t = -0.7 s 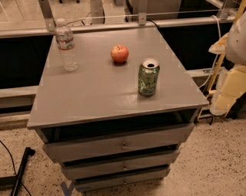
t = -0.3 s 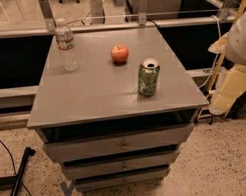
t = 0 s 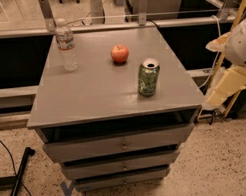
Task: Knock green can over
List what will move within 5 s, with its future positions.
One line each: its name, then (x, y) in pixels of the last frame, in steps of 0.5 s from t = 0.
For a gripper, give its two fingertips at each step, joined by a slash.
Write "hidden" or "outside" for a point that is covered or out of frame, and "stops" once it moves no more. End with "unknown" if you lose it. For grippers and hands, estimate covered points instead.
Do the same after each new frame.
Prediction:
green soda can: (149, 77) (149, 77) (149, 77) (149, 77) (149, 77) (149, 77) (148, 77) (147, 74) (145, 67) (143, 65) (143, 62)
robot gripper: (206, 107)/(207, 47) (188, 98)/(200, 48) (177, 91)/(196, 47) (168, 90)/(189, 49) (155, 94)/(176, 59) (146, 96)/(167, 62) (139, 89)/(155, 63) (134, 79)/(144, 61) (132, 71)/(141, 56) (132, 70)/(138, 54) (133, 71)/(133, 54)

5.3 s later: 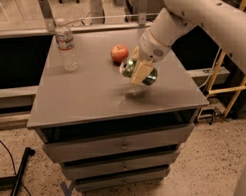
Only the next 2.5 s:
green soda can: (138, 72) (140, 87) (140, 98) (138, 96) (137, 94) (136, 93)
robot gripper: (133, 83)/(129, 64) (140, 101)/(129, 77) (148, 109)/(127, 73) (148, 100)/(133, 63) (148, 91)/(139, 53) (148, 85)/(143, 46)

